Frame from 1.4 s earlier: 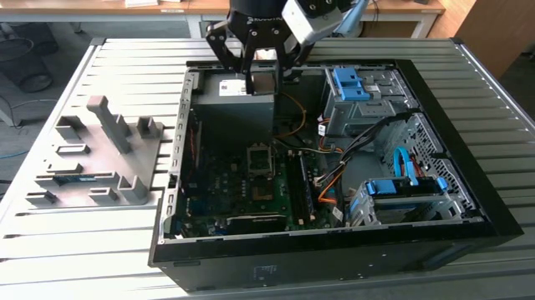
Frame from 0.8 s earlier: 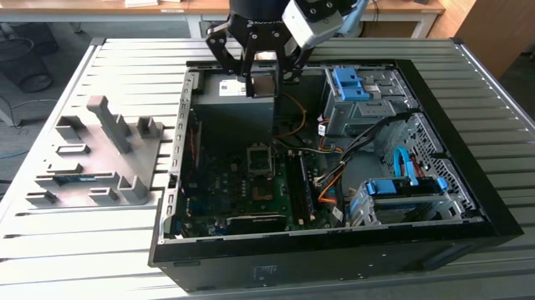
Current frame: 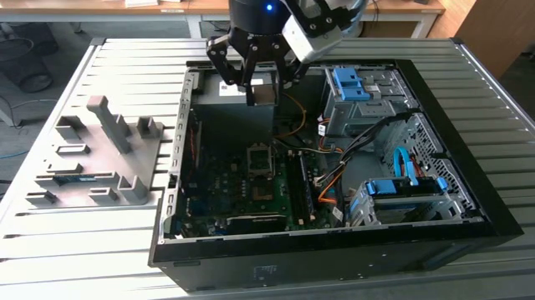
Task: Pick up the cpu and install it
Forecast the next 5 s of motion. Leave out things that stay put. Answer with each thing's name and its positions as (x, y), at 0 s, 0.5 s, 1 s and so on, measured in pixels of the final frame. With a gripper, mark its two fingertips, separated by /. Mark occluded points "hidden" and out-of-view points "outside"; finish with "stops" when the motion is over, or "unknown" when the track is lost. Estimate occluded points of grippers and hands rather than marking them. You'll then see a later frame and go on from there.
square silver CPU chip: (264, 94) (264, 99) (264, 104) (264, 110) (264, 115) (264, 118) (264, 121) (264, 123) (264, 126) (264, 129) (264, 131)
gripper: (277, 101)/(252, 104) (277, 107)/(252, 110) (277, 113)/(253, 115) (277, 117)/(253, 120) (278, 121)/(253, 124) (278, 124)/(253, 127) (278, 127)/(253, 130) (278, 130)/(254, 133) (278, 132)/(254, 135) (278, 135)/(254, 138) (278, 137)/(254, 140)

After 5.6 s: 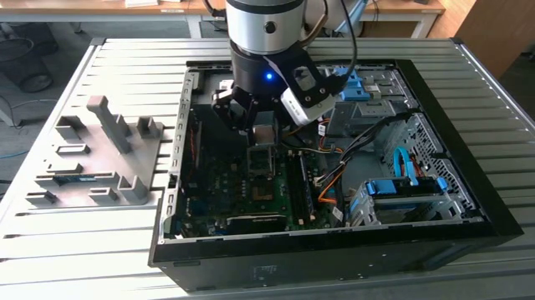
square silver CPU chip: (264, 134) (264, 136) (264, 139) (263, 141) (263, 143) (263, 145) (263, 146) (263, 148) (263, 150) stops
gripper: (277, 140)/(254, 143) (277, 142)/(254, 145) (277, 144)/(254, 147) (277, 146)/(254, 149) (277, 148)/(254, 151) (277, 150)/(255, 153) (277, 152)/(255, 155) (277, 153)/(255, 156) (277, 155)/(255, 158) stops

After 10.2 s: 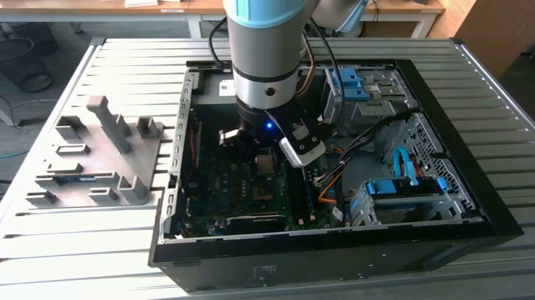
square silver CPU chip: (264, 164) (263, 168) (262, 171) (262, 174) (262, 178) (262, 181) (262, 184) (262, 187) stops
gripper: (277, 168)/(257, 171) (276, 172)/(255, 175) (276, 176)/(255, 178) (276, 180)/(255, 182) (276, 183)/(255, 184) (276, 187)/(255, 189) (276, 190)/(255, 192) stops

